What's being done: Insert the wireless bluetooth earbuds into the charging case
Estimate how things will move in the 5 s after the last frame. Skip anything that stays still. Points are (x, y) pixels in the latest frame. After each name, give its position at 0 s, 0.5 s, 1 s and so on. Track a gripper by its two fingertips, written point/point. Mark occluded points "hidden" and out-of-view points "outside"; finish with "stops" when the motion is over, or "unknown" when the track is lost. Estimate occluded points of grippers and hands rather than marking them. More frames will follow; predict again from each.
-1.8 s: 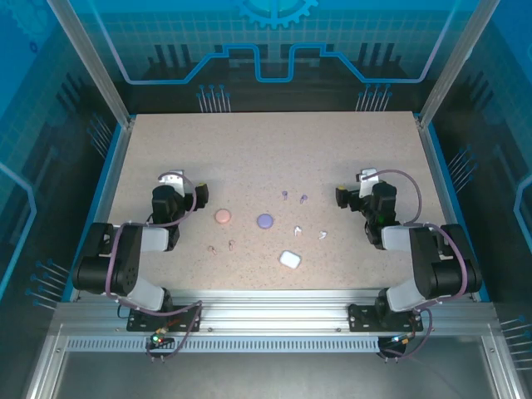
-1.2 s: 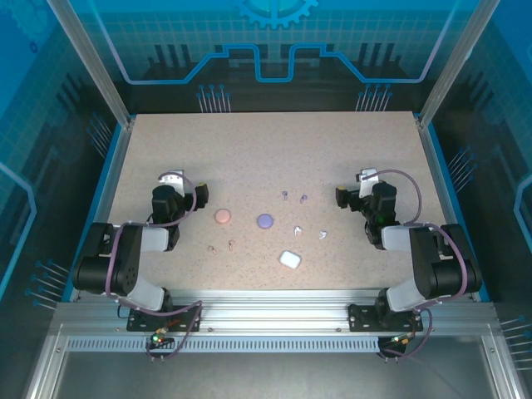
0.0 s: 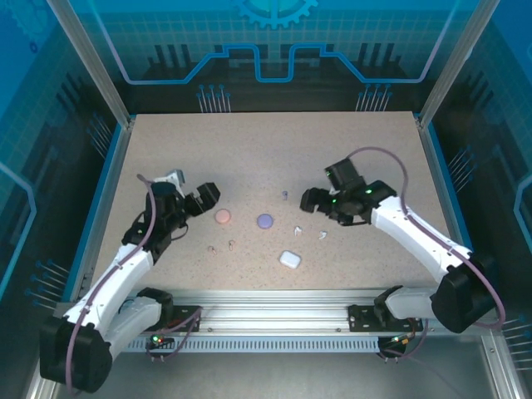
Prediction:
white charging case: (290, 259) (290, 259) (290, 259) (290, 259) (290, 259) (288, 259) (288, 259) (289, 214) (285, 208) (281, 201) (278, 197)
robot's left gripper: (192, 199)/(214, 188) (208, 207)/(228, 193) (211, 205)/(232, 192) (214, 207)/(234, 193) (215, 205)/(236, 192) (220, 204)/(239, 191) (223, 199)/(238, 183) (239, 216)/(255, 203) (256, 209)/(272, 203) (266, 199)/(276, 195) (271, 194)/(277, 192)
robot's right gripper: (307, 204)/(333, 212) (283, 246)/(310, 256) (274, 250)/(300, 261) (278, 252)/(303, 264) (280, 254)/(301, 264) (282, 255)/(298, 263) (282, 254)/(297, 262) (284, 208)/(297, 219) (275, 183)/(286, 196) (271, 186)/(282, 199) (271, 188)/(282, 200)

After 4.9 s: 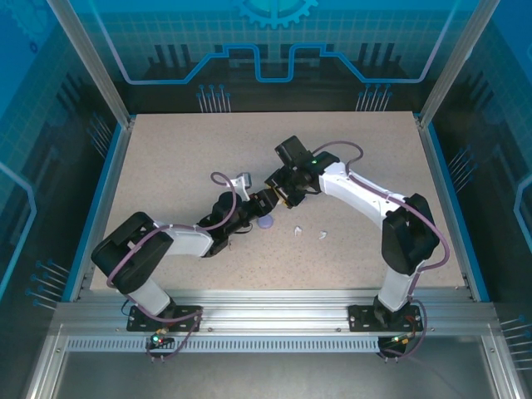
white charging case: (278, 197) (278, 197) (278, 196) (277, 192) (276, 188) (278, 190) (278, 189) (278, 187) stops
robot's left gripper: (270, 194)/(277, 192) (273, 194)/(277, 192) (274, 195)/(277, 193) (275, 196)/(279, 194) (271, 185)/(274, 184) (276, 189)/(279, 188) (275, 189)/(277, 189) (274, 186)/(276, 186) stops
robot's right gripper: (271, 188)/(282, 200) (271, 188)/(282, 200) (271, 188)/(282, 201) (270, 182)/(286, 200) (304, 176)/(322, 187) (286, 195)/(300, 193) (287, 191)/(299, 190) (295, 191)/(307, 191) (285, 192)/(292, 192) (283, 189)/(287, 189) (284, 188)/(284, 188)

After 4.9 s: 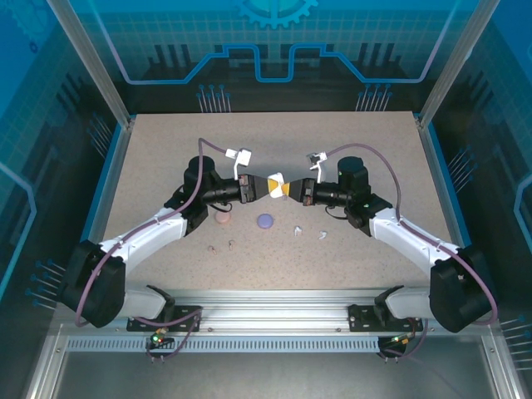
white charging case: (276, 185) (279, 182) (283, 178) (286, 175) (284, 182) (283, 185) (282, 185) (275, 178) (258, 162) (240, 145) (234, 139)
robot's left gripper: (274, 184)/(276, 184) (273, 184)/(275, 185) (257, 180)/(269, 182) (264, 168)/(274, 173) (273, 180)/(277, 182) (279, 189)/(282, 190) (280, 189)/(282, 190) (280, 189)/(281, 189) (260, 176)/(264, 179) (237, 144)/(242, 147) (235, 143)/(241, 145)
robot's right gripper: (283, 188)/(284, 188) (284, 188)/(284, 188) (291, 181)/(291, 181) (297, 174)/(297, 174) (294, 185)/(294, 185) (288, 184)/(288, 184) (288, 183)/(288, 183) (289, 180)/(296, 175) (314, 193)/(330, 195) (296, 221)/(313, 226) (293, 223)/(307, 229)

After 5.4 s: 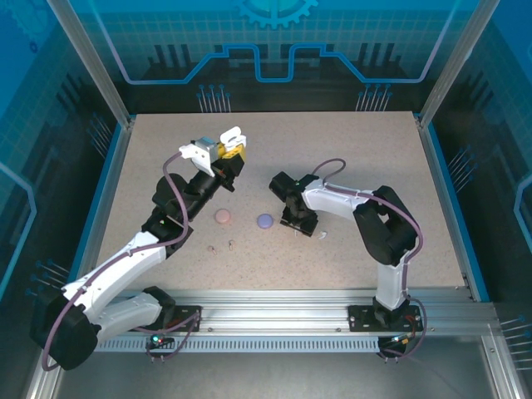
white charging case: (234, 140) (234, 140) (234, 140) (234, 140) (236, 142) (240, 145) (247, 143) (257, 135) (264, 129) stops
robot's left gripper: (235, 143)/(241, 146) (235, 143)/(241, 146) (236, 144)/(242, 147) (236, 144)/(242, 147) (238, 145)/(244, 148) (242, 149)/(247, 153) (248, 149)/(254, 154) (255, 133)/(261, 138) (266, 131)/(272, 135) stops
robot's right gripper: (292, 225)/(305, 231) (292, 227)/(302, 232) (292, 228)/(303, 232) (293, 228)/(303, 231) (294, 228)/(301, 230) (300, 219)/(306, 220) (306, 175)/(312, 177) (300, 123)/(307, 125) (279, 111)/(284, 111) (265, 123)/(269, 120) (265, 123)/(269, 120)

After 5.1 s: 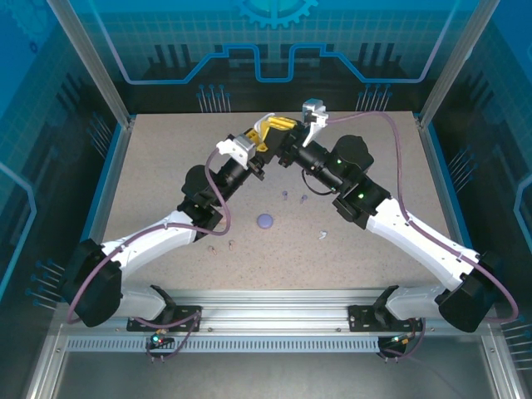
white charging case: (265, 127) (266, 126) (267, 127) (268, 129) (268, 129) (265, 129) (256, 134) (251, 139) stops
white earbud: hidden hidden hidden hidden (276, 128) (272, 127) (263, 133) (258, 137) stops
robot's left gripper: (268, 129)/(274, 134) (269, 129)/(275, 134) (270, 130)/(276, 135) (270, 131)/(276, 136) (271, 131)/(277, 136) (267, 131)/(273, 136) (257, 136)/(264, 141) (252, 141)/(258, 146) stops
robot's right gripper: (265, 123)/(269, 121) (264, 127)/(269, 124) (264, 127)/(269, 125) (265, 127)/(274, 123) (272, 128)/(293, 122) (327, 153)/(349, 162) (327, 217)/(345, 226) (317, 231)/(331, 238) (317, 232)/(327, 236) (317, 230)/(325, 231) (314, 228)/(324, 228)

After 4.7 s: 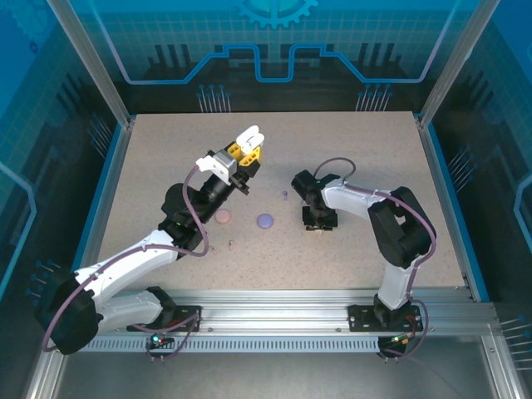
white charging case: (250, 140) (250, 140) (250, 140) (250, 140) (250, 140) (253, 141) (258, 143) (262, 140) stops
white earbud: (258, 138) (258, 138) (258, 138) (258, 138) (258, 138) (261, 140) (265, 141) (270, 139) stops
robot's left gripper: (252, 142)/(258, 147) (252, 142)/(258, 147) (252, 142)/(258, 147) (252, 142)/(258, 147) (252, 142)/(258, 147) (253, 143)/(259, 148) (259, 145)/(265, 150) (265, 144)/(271, 149) (267, 140)/(273, 145) stops
robot's right gripper: (315, 228)/(323, 228) (314, 229)/(324, 229) (314, 229)/(324, 230) (315, 229)/(322, 230) (319, 225)/(326, 225) (313, 176)/(320, 175) (304, 125)/(312, 123) (287, 116)/(294, 111) (279, 124)/(285, 118) (273, 126)/(279, 121) (273, 128)/(279, 124)

